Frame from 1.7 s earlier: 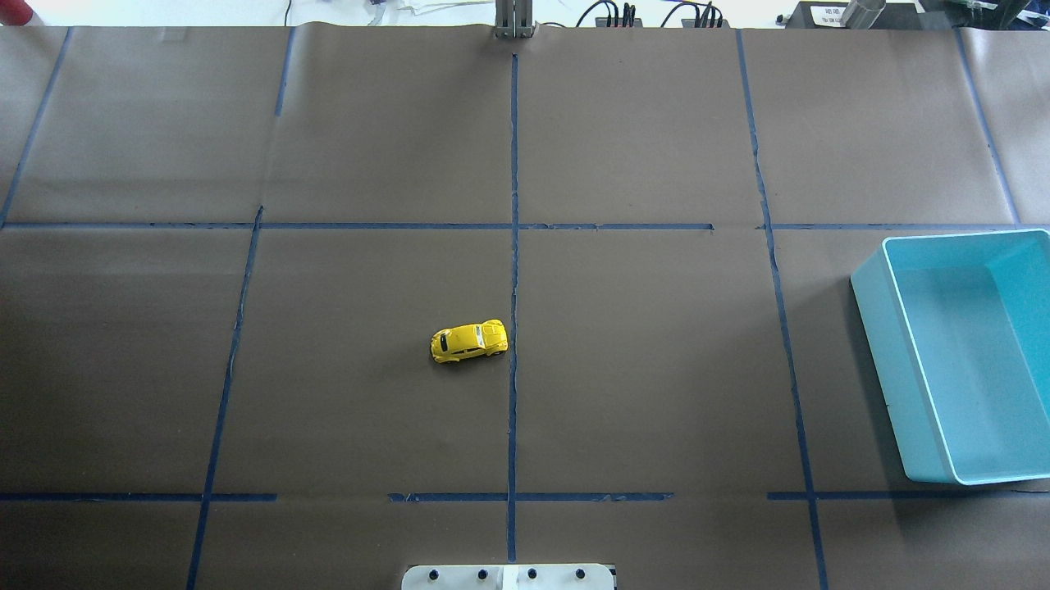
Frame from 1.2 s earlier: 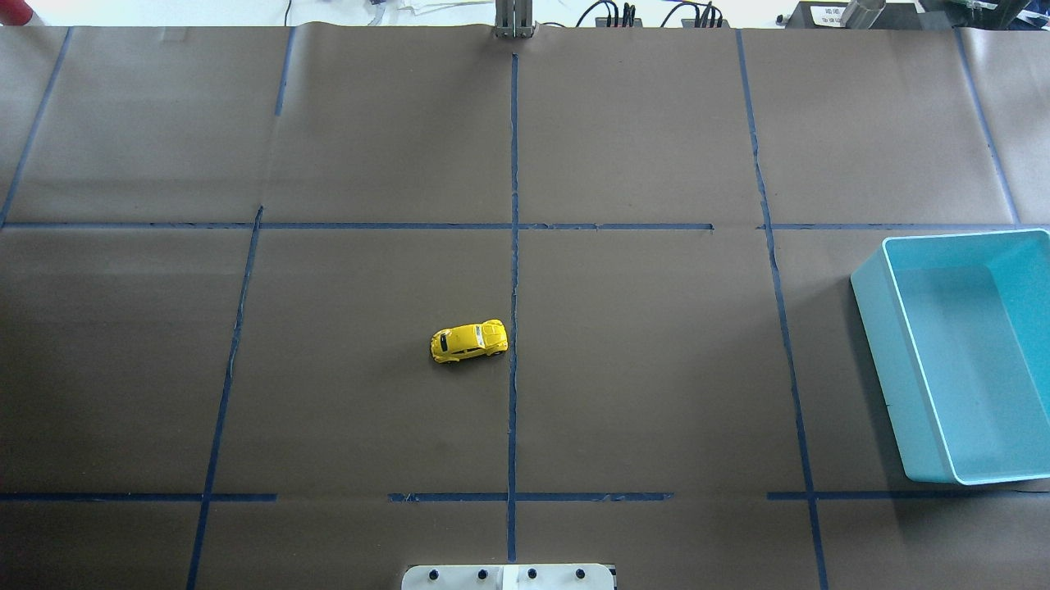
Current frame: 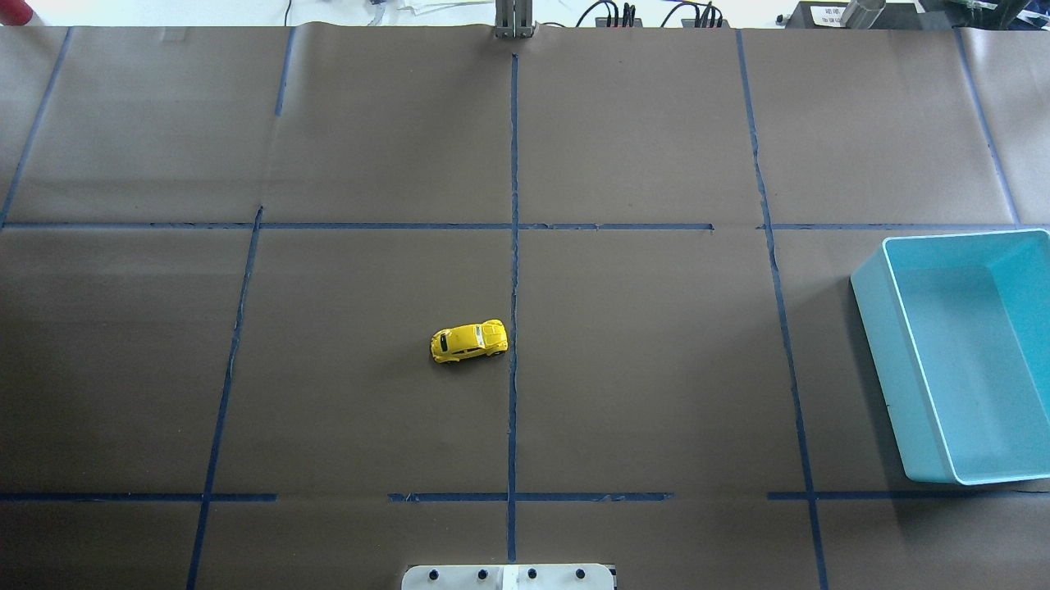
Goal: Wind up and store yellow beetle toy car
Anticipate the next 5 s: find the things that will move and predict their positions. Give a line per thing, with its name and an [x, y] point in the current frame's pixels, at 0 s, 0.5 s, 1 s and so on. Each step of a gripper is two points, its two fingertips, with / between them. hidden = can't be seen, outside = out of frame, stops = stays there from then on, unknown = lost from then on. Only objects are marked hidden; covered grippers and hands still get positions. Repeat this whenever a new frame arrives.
robot's left gripper: outside outside outside/[46, 238] [186, 233]/[219, 286] [333, 311]/[352, 375] [401, 336]/[411, 401] [427, 316]/[432, 379] [449, 309]/[458, 369] [458, 311]/[466, 370] [461, 310]/[470, 368] [468, 310]/[478, 368]

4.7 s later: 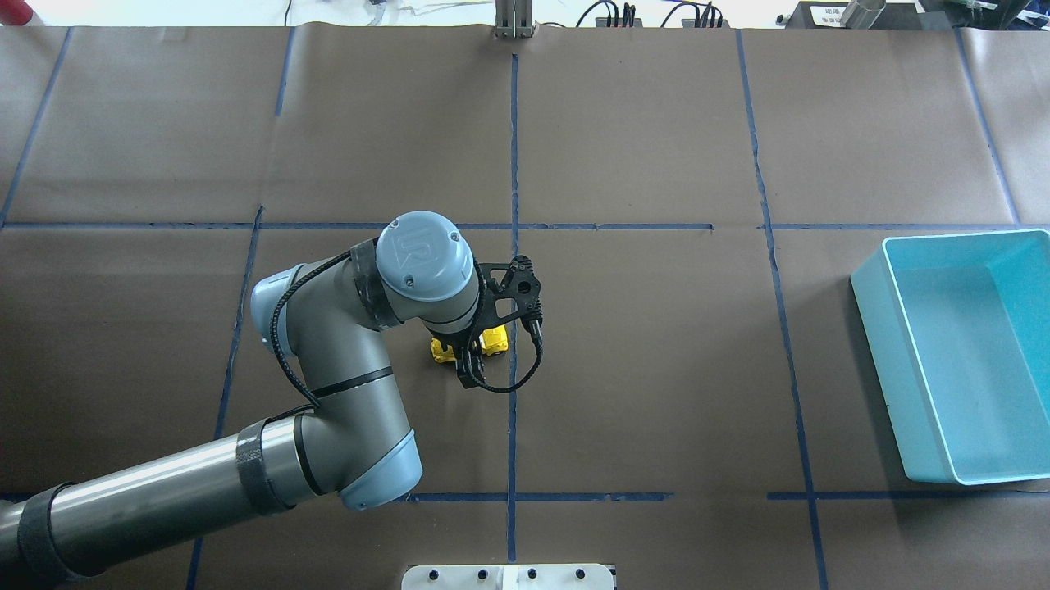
yellow beetle toy car: [469, 341] [469, 344] [469, 343] [472, 343] [475, 345] [476, 346] [476, 347] [485, 343] [521, 338] [543, 339] [542, 345]
robot's left gripper: [466, 309]/[475, 368] [463, 312]/[474, 369] [459, 315]/[469, 370] [467, 322]/[476, 369] [472, 330]/[479, 369] [472, 328]/[480, 369] [473, 330]/[479, 365] [486, 328]/[489, 356] [524, 318]/[526, 347] [551, 323]/[549, 352] [553, 331]/[548, 360]

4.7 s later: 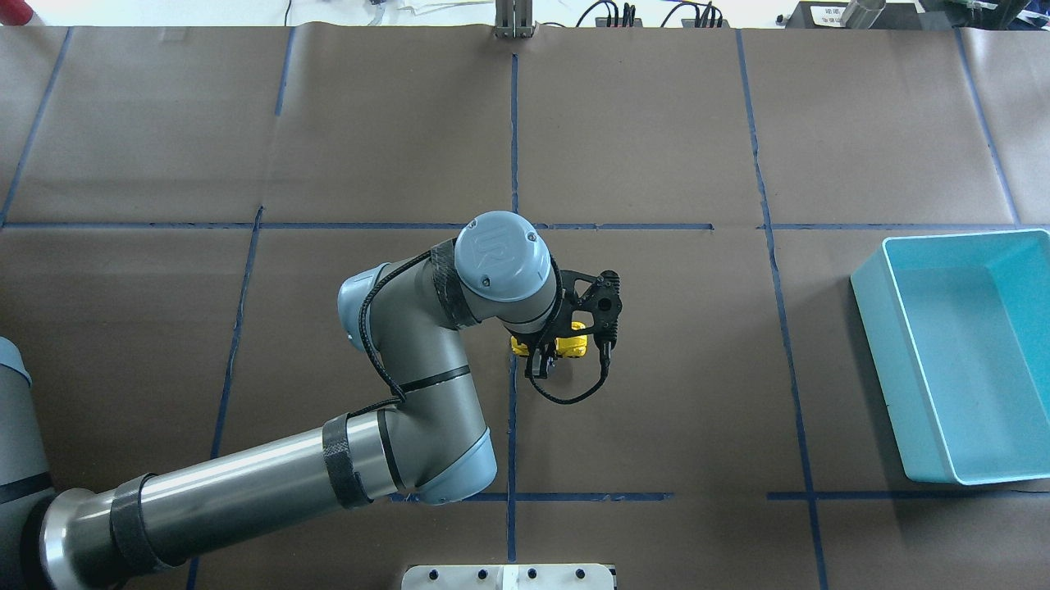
yellow beetle toy car: [548, 341] [538, 348] [527, 356] [516, 360] [502, 359] [487, 358] [620, 373] [836, 397] stops
robot's left gripper: [553, 326]/[550, 355] [550, 335]/[546, 363] [540, 341]/[536, 370] [518, 344]/[513, 372] [483, 344]/[478, 372] [460, 339]/[454, 371] [446, 308]/[435, 367] [374, 282]/[361, 344] [230, 234]/[224, 297] [20, 184]/[36, 245] outside

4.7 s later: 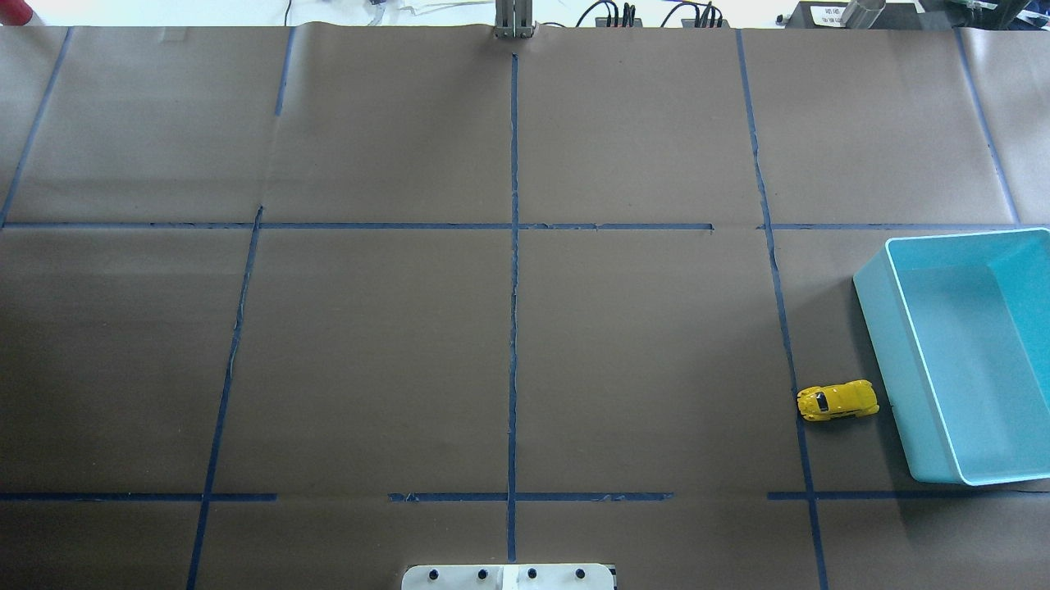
robot's right gripper: outside outside outside outside [1006, 231]/[1041, 203] [915, 274]/[937, 234] [884, 326]/[892, 268] [864, 391]/[862, 322] [877, 408]/[863, 340] [874, 421]/[856, 355] [863, 435]/[843, 371]

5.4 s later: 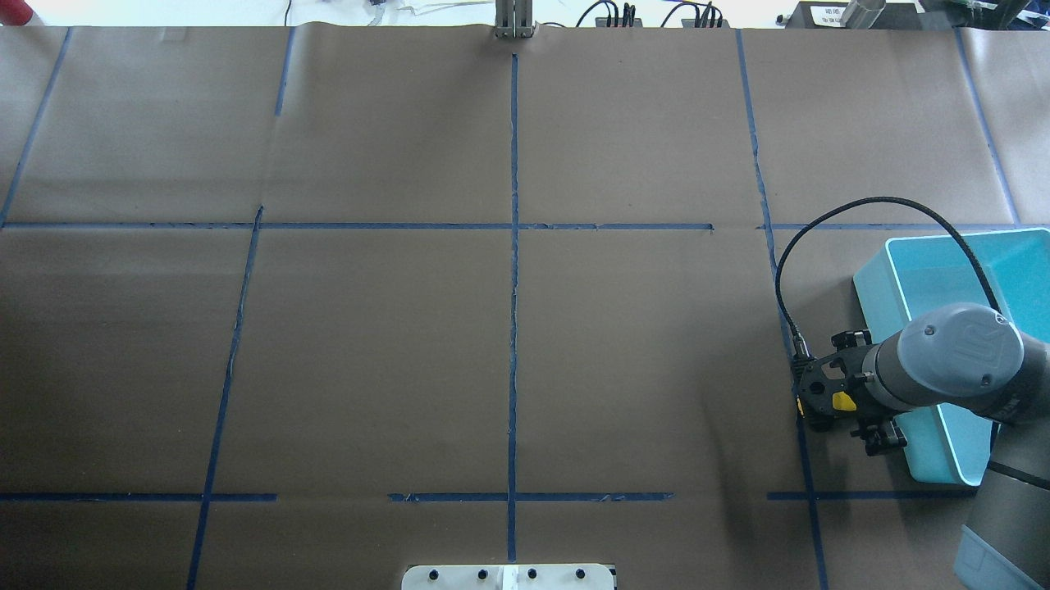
yellow beetle toy car: [837, 402] [837, 403] [837, 405] [851, 379] [887, 344] [945, 315] [989, 326] [985, 336] [944, 338] [932, 330] [932, 329]
robot's right gripper: [854, 433]/[834, 370] [852, 436]/[831, 376] [844, 423]/[834, 393] [853, 401]/[842, 371] [866, 354]/[854, 321] [958, 331]/[941, 300] [1005, 343]/[989, 311] [999, 355]/[987, 324] [998, 361]/[983, 324] [1006, 359]/[982, 295] outside

